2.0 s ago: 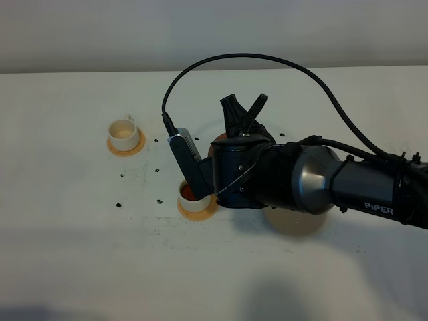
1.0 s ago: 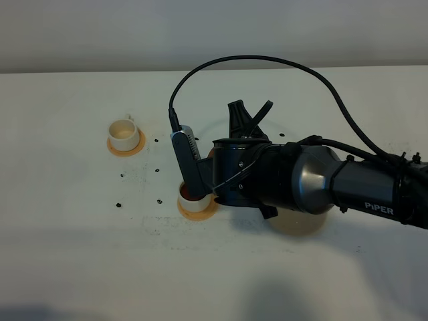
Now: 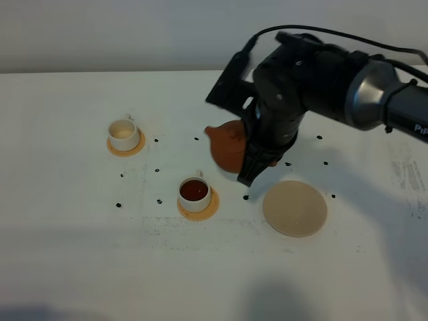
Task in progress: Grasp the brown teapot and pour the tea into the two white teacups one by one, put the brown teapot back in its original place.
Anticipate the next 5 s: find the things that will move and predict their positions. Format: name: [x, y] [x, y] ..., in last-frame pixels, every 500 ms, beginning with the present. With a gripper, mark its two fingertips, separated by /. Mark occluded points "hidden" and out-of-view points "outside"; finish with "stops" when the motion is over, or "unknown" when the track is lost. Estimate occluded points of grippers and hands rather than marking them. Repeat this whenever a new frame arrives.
brown teapot: [236, 146] [243, 157] [241, 162] [220, 142] [194, 127] [179, 120] [173, 119] [159, 107] [154, 100] [156, 103] [156, 113]
black robot gripper: [263, 160]/[267, 154] [268, 172]/[272, 166] [265, 177]/[269, 171] [246, 155]/[249, 149] [221, 139]/[225, 133] [206, 130]/[209, 124] [200, 127]/[203, 121] [187, 112]/[189, 106] [184, 103]/[185, 97] [185, 105]/[186, 99] [185, 113]/[185, 107]

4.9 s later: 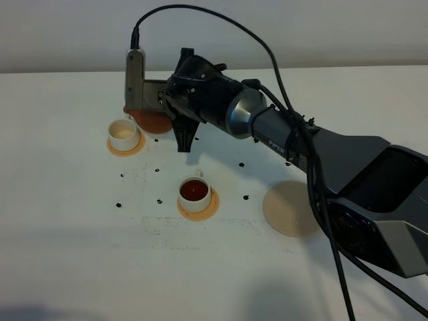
brown teapot: [154, 112] [162, 118] [162, 115] [162, 111] [156, 107] [152, 104] [150, 102] [147, 100] [146, 100] [143, 99] [140, 98]
black robot gripper: [184, 112]/[185, 106] [190, 115]/[190, 109] [190, 111]/[189, 105] [189, 106]/[188, 100] [183, 101]/[182, 95] [179, 96]/[177, 90] [175, 93]/[173, 87] [172, 90]/[170, 84] [170, 88]/[168, 83] [167, 87]/[164, 81] [163, 84]/[160, 79]

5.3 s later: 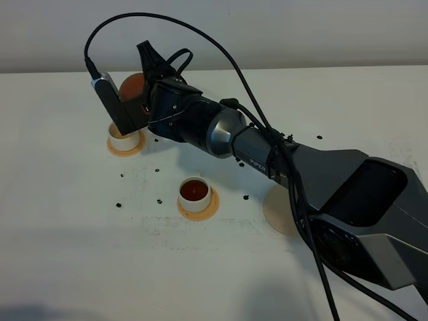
brown teapot: [140, 96] [140, 95] [140, 93] [139, 90] [137, 91] [138, 91] [135, 88] stops
black robot gripper: [163, 83]/[160, 78] [163, 81]/[160, 76] [162, 78]/[159, 73] [160, 75]/[156, 70] [158, 74]/[153, 69] [158, 74]/[153, 69] [155, 70]/[151, 66] stops

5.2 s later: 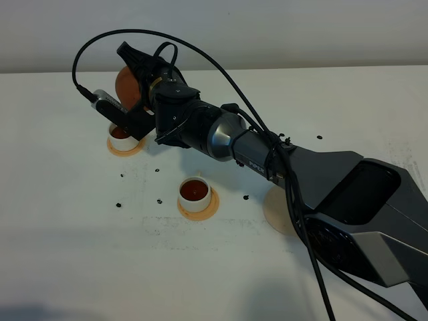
brown teapot: [137, 87] [138, 87] [138, 87] [138, 87] [138, 87] [140, 92] [137, 86] [141, 83] [165, 92] [164, 106] [157, 121]
black robot gripper: [157, 68]/[152, 64] [158, 67]/[153, 63] [158, 66]/[153, 62] [158, 66]/[154, 62] [158, 66]/[154, 62] [160, 71]/[155, 67] [160, 70]/[156, 65] [167, 74]/[164, 68] [195, 98]/[197, 92] [191, 117]/[195, 111] [185, 133]/[189, 127]

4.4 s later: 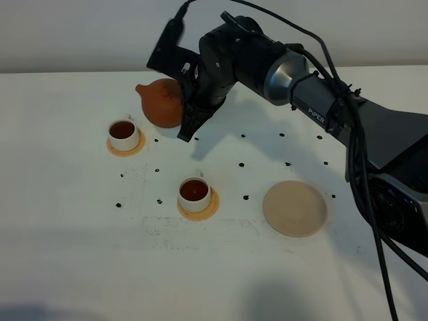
brown teapot: [165, 103] [158, 118] [152, 133] [149, 143] [148, 150] [147, 153] [144, 117] [177, 113] [264, 125] [331, 152] [321, 186]
black robot gripper: [193, 114]/[196, 108] [186, 130]/[190, 124] [180, 145]/[184, 139] [178, 154]/[181, 148] [177, 160]/[180, 154] [177, 161]/[179, 155] [175, 127]/[178, 121] [207, 126]/[211, 120] [288, 149]/[293, 144] [350, 183]/[357, 180] [334, 214]/[341, 212]

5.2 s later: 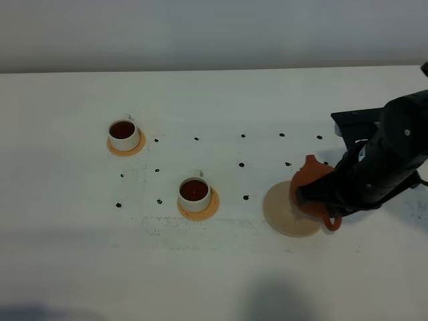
brown teapot: [317, 191] [298, 194] [299, 198] [299, 202] stops
black robot gripper: [328, 218]/[336, 215] [309, 221]/[316, 219] [311, 223]/[319, 220] [313, 225]/[321, 222] [359, 222]/[364, 211] [416, 218]/[417, 198] outside outside outside outside outside

